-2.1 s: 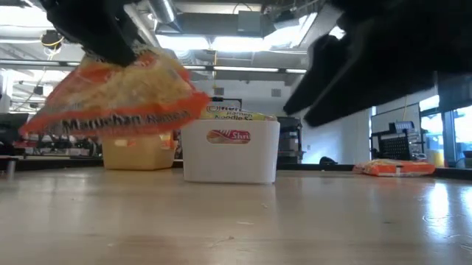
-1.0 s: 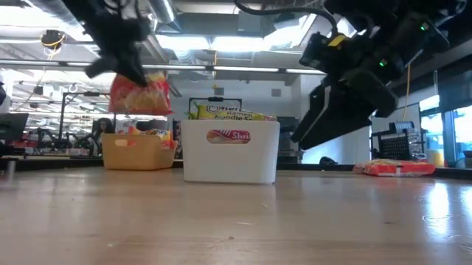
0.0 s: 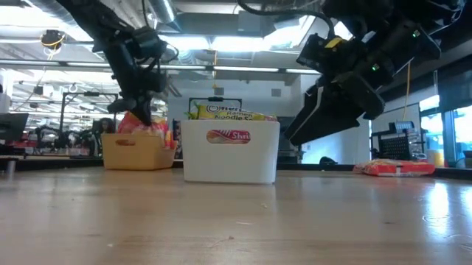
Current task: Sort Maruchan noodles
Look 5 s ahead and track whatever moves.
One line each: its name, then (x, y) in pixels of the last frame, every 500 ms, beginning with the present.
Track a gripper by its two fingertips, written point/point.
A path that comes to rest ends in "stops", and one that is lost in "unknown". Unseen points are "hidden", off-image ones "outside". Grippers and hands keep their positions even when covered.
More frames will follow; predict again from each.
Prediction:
orange ramen packet: (142, 132) (151, 137) (149, 143) stops
orange ramen packet: (395, 168) (395, 168) (395, 168) (395, 168) (395, 168) (395, 168) (395, 168) (393, 169) (390, 172) (348, 176) (292, 181)
robot's left gripper: (150, 124)/(149, 124) (160, 127)/(159, 128) (158, 137)/(157, 139) (162, 122)/(161, 126) (182, 89)/(182, 89) (174, 101)/(171, 98) (170, 98)/(165, 93) (170, 96)/(165, 93) (166, 94)/(159, 90) (136, 125)/(124, 123) (132, 147)/(116, 146)
robot's right gripper: (290, 143)/(286, 137) (287, 138)/(282, 134) (287, 138)/(282, 134) (286, 137)/(283, 134) (311, 101)/(322, 106) (355, 134)/(367, 131) (379, 154)/(380, 154) (379, 169)/(380, 168) (388, 175)/(388, 175) (368, 191)/(368, 192) (306, 186)/(304, 187)

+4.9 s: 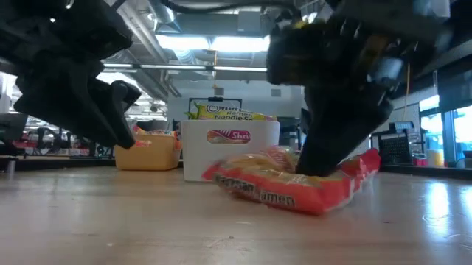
orange ramen packet: (294, 180) (288, 187) (226, 186) (159, 185) (119, 184) (119, 184) (130, 186) (111, 179) (134, 119) (141, 67) (145, 61)
robot's left gripper: (131, 145)/(115, 144) (145, 124)/(130, 119) (141, 127)/(126, 122) (138, 135)/(125, 129) (148, 147)/(140, 124) (140, 189)/(133, 162) (143, 194)/(138, 181) (133, 157)/(133, 157) (132, 76)/(132, 76) (127, 33)/(127, 33) (146, 32)/(146, 32)
robot's right gripper: (302, 190)/(301, 191) (368, 120)/(365, 120) (318, 168)/(317, 167) (223, 177)/(224, 176) (223, 163)/(225, 162) (221, 160)/(223, 159) (221, 160)/(223, 159) (228, 112)/(230, 111) (265, 53)/(266, 53) (297, 76)/(299, 76) (287, 90)/(287, 90)

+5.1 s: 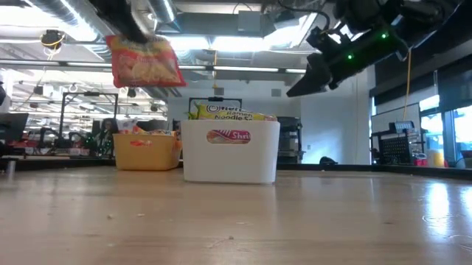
orange ramen packet: (146, 62) (150, 99) (149, 117) (147, 128) (146, 139) (150, 142) stops
robot's left gripper: (145, 43)/(145, 43) (155, 83)/(155, 83) (156, 106)/(156, 106) (151, 126)/(151, 126) (159, 114)/(159, 116) (177, 78)/(176, 76) (154, 86)/(148, 82) (137, 87)/(127, 82) (139, 81)/(129, 76) stops
robot's right gripper: (287, 94)/(287, 94) (287, 97)/(287, 97) (284, 95)/(285, 96) (284, 95)/(285, 96) (283, 105)/(284, 105) (311, 92)/(311, 92) (441, 67)/(441, 67) outside outside outside (348, 198)/(348, 198)

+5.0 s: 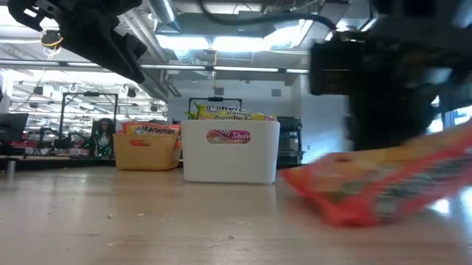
orange ramen packet: (391, 177) (301, 175) (210, 173) (174, 172) (172, 172) (170, 172) (170, 172) (170, 172) (173, 172) (171, 165) (162, 128)
white plastic bin: (230, 151) (222, 151) (213, 151) stops
robot's left gripper: (141, 80)/(131, 76) (143, 79)/(134, 73) (128, 105)/(114, 91) (140, 135)/(133, 124) (131, 174)/(126, 170) (125, 144)/(124, 122) (130, 148)/(135, 122) (127, 180)/(140, 146) (164, 197)/(179, 161) (179, 180)/(181, 169) (162, 123)/(162, 121)
robot's right gripper: (348, 198)/(348, 198) (198, 173)/(198, 173) (197, 102)/(197, 102) (232, 170)/(232, 170) (250, 183)/(250, 183) (254, 190)/(254, 190) (264, 191)/(264, 191) (259, 186)/(259, 186) (241, 187)/(241, 187) (238, 189)/(238, 189) (279, 140)/(279, 140)

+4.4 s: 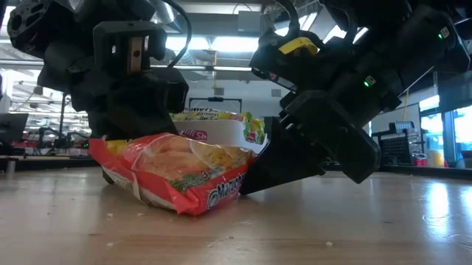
orange ramen packet: hidden hidden hidden (150, 142) (150, 142) (150, 142) (146, 143) (138, 144) (131, 145) (129, 146) hidden
orange ramen packet: (173, 172) (163, 136) (154, 99) (144, 63) (162, 98) (159, 109) (145, 122) (134, 127) (124, 129) (125, 138) (125, 135)
tan plastic bin: hidden hidden hidden (147, 152) (147, 152) (147, 152) (145, 152) (138, 152) (131, 152) stops
robot's left gripper: (178, 182)/(183, 165) (173, 144)/(173, 143) (131, 49)/(131, 48) (144, 53)/(144, 53) (167, 87)/(167, 87) (157, 104)/(157, 104) (150, 120)/(150, 120) (135, 116)/(135, 116) (123, 136)/(122, 136) (122, 147)/(122, 147) (131, 131)/(127, 132)
robot's right gripper: (239, 190)/(239, 190) (258, 155)/(258, 155) (327, 162)/(327, 162) (305, 179)/(305, 179) (292, 177)/(292, 177) (293, 179)/(293, 179) (290, 178)/(290, 178) stops

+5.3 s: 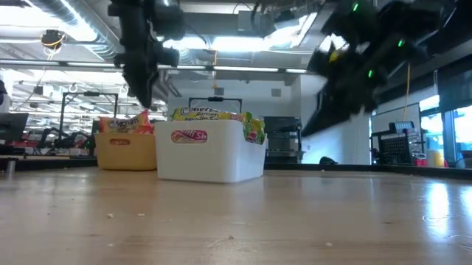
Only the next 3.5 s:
robot's left gripper: (147, 110)/(144, 109) (178, 82)/(178, 81) (167, 70)/(167, 70) (145, 64)/(145, 64) (133, 57)/(133, 57) (128, 67)/(127, 66) stops
robot's right gripper: (301, 141)/(301, 141) (314, 73)/(314, 73) (330, 49)/(330, 49) (360, 44)/(360, 44) (364, 60)/(364, 60) (367, 73)/(367, 73) stops

